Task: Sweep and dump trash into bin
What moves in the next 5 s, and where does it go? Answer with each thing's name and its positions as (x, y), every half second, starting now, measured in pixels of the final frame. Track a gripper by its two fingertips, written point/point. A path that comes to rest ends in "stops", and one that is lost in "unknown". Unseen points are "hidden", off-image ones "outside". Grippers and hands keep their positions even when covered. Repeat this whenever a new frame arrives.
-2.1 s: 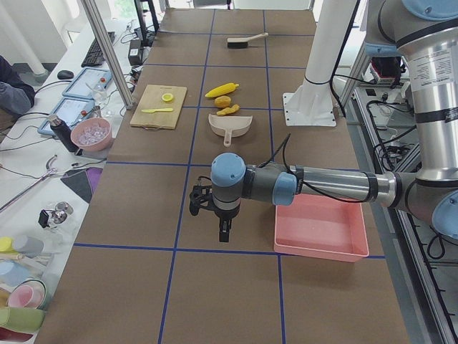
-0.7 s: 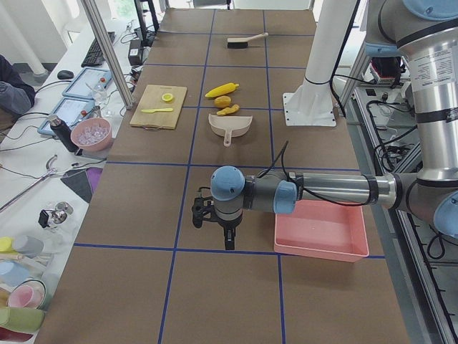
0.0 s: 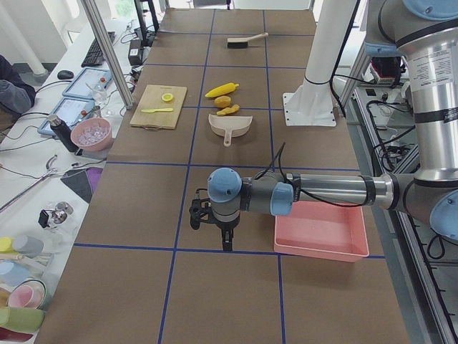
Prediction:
robot's left gripper: (228, 245)/(228, 220) (226, 245)/(227, 220) (227, 247)/(226, 222) (224, 244)/(224, 218) (210, 220)/(214, 195) (201, 177)/(212, 157) (207, 148)/(226, 139) (203, 146)/(223, 146) (200, 144)/(220, 145) (210, 140)/(229, 140) (215, 144)/(234, 144)
robot's right gripper: (229, 12)/(230, 6) (228, 12)/(229, 7) (228, 11)/(229, 6) (227, 12)/(228, 7) (231, 17)/(231, 12) (241, 26)/(240, 21) (249, 36)/(248, 30) (254, 41)/(253, 36) (257, 46)/(256, 40) (260, 46)/(259, 39) (262, 44)/(262, 39)

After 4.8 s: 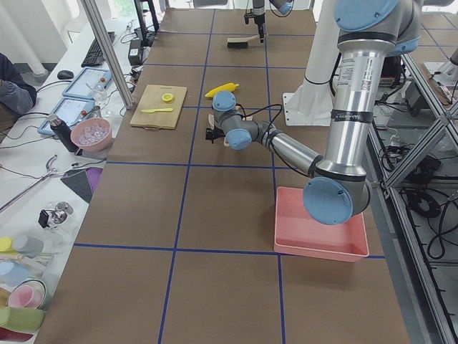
hand brush with black bristles: (245, 41) (245, 41) (245, 41) (245, 41) (244, 40) (239, 36) (226, 36) (225, 47) (225, 58) (229, 70) (230, 78)
robot's left gripper: (213, 141)/(232, 141) (222, 142)/(240, 141) (226, 140)/(244, 140) (222, 139)/(240, 139) (221, 141)/(238, 140) (221, 141)/(238, 140) (221, 141)/(238, 140) (222, 140)/(238, 139) (222, 141)/(238, 140) (224, 141)/(236, 141) (228, 141)/(233, 141)
robot's right gripper: (262, 44)/(261, 38) (261, 44)/(260, 39) (258, 43)/(257, 38) (256, 44)/(255, 41) (256, 43)/(256, 42) (252, 39)/(252, 38) (240, 39)/(240, 37) (237, 47)/(235, 45) (240, 60)/(239, 57) (243, 72)/(242, 69) (247, 82)/(246, 79)

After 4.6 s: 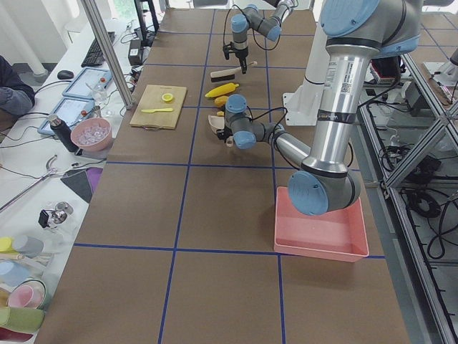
hand brush with black bristles: (230, 73) (230, 80) (230, 88) (232, 95) (237, 102) (241, 107) (242, 107) (244, 107) (245, 104) (246, 98) (246, 96)
yellow corn cob: (222, 90) (220, 94) (219, 98) (218, 104) (219, 110) (220, 115) (220, 115) (220, 116) (221, 115) (222, 113) (222, 110)
brown potato: (223, 102) (222, 104) (222, 106) (222, 110) (220, 118) (220, 122) (219, 122) (218, 122) (218, 121) (218, 119) (219, 117)
robot's left gripper: (227, 141)/(233, 141) (228, 141)/(232, 141) (229, 141)/(232, 141) (230, 141)/(231, 141) (230, 140)/(230, 140) (230, 140)/(230, 140) (230, 140)/(230, 140) (230, 139)/(230, 139) (230, 136)/(230, 136) (230, 134)/(230, 134) (230, 132)/(230, 132)
robot's right gripper: (244, 75)/(244, 72) (247, 84)/(246, 81) (246, 90)/(245, 88) (247, 98)/(246, 95) (253, 105)/(252, 103) (254, 111)/(253, 109) (255, 113)/(255, 111) (256, 113)/(256, 112) (258, 106)/(258, 104) (260, 101)/(259, 99) (260, 100)/(259, 97)

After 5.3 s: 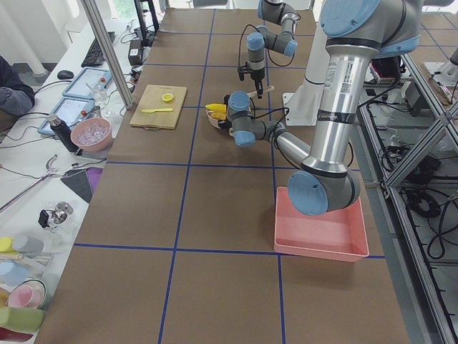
hand brush with black bristles: (246, 96) (245, 86) (242, 71) (238, 55) (238, 47) stops
beige dustpan: (229, 119) (229, 114) (230, 112) (235, 115) (237, 125) (232, 138) (239, 165) (256, 182) (283, 197) (323, 208) (345, 218)
yellow corn cob: (223, 108) (222, 103) (222, 101) (227, 104) (230, 114) (224, 131) (230, 159) (245, 178) (270, 194) (308, 201) (326, 207)
brown potato: (219, 115) (220, 111) (221, 110) (227, 115) (230, 126) (225, 143) (233, 173) (250, 192) (276, 208) (315, 216) (334, 220)
ginger root: hidden hidden hidden hidden (245, 128) (243, 143) (252, 170) (270, 188) (297, 203) (335, 212) (352, 216)
robot's left gripper: (230, 130)/(231, 130) (231, 126)/(231, 126) (233, 126)/(233, 126) (243, 133)/(243, 133) (249, 142)/(250, 142) (248, 160)/(248, 160) (261, 186)/(261, 186) (269, 202)/(270, 202) (313, 219)/(313, 219) (354, 232)/(354, 231) (374, 238)/(375, 238)
robot's right gripper: (260, 99)/(259, 97) (260, 91)/(259, 88) (256, 74)/(255, 71) (250, 54)/(250, 52) (251, 51)/(250, 49) (252, 51)/(251, 49) (252, 51)/(252, 49) (252, 52)/(252, 49) (252, 53)/(251, 46) (241, 38)/(241, 33) (235, 21)/(234, 15)

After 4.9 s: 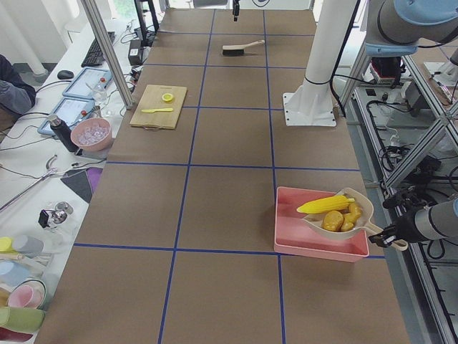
beige dustpan: (343, 217) (356, 221) (368, 224) (369, 227) (371, 230) (371, 232) (362, 223) (353, 215) (336, 204) (313, 191) (287, 178)
yellow corn cob: (326, 205) (326, 216) (326, 226) (325, 226) (325, 226) (324, 226) (319, 227) (314, 228) stops
brown potato: (333, 221) (338, 218) (343, 216) (341, 216) (339, 216) (336, 216) (319, 214) (301, 211) (295, 210) stops
ginger root: (351, 216) (355, 211) (358, 206) (355, 205) (352, 204) (348, 204) hidden hidden hidden (331, 203) (331, 203)
pink rectangular bin: (320, 224) (320, 224) (320, 224) (319, 224) (319, 224) (318, 224) (312, 224) (307, 224) stops
robot's left gripper: (372, 237)/(373, 237) (384, 240)/(384, 240) (396, 246)/(397, 246) (410, 255)/(410, 255) (410, 251)/(410, 251) (403, 252)/(403, 252) (398, 254)/(398, 254) (385, 237)/(386, 237) (371, 221)/(371, 221) (340, 213)/(340, 212) (305, 203)/(305, 203)
robot's right gripper: (235, 23)/(234, 17) (235, 14)/(234, 8) (236, 11)/(235, 4) (238, 11)/(237, 5) (233, 11)/(233, 5) stops

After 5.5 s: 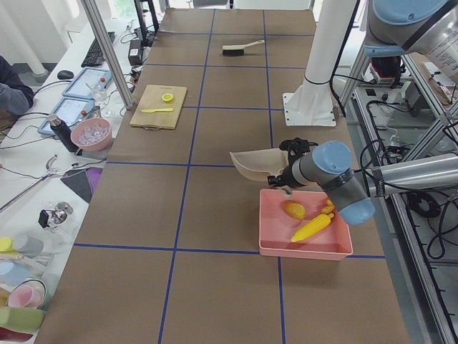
beige dustpan: (262, 166) (255, 145) (243, 133) (234, 125) (230, 121) (225, 117) (224, 116) (226, 118) stops
robot's left gripper: (275, 186)/(275, 186) (262, 163)/(262, 163) (249, 150)/(249, 150) (229, 138)/(229, 138) (221, 132)/(221, 132) (218, 128)/(218, 128) (222, 127)/(222, 127) (222, 130)/(223, 130) (221, 130)/(224, 130) (215, 127)/(232, 130) (212, 135)/(231, 138)

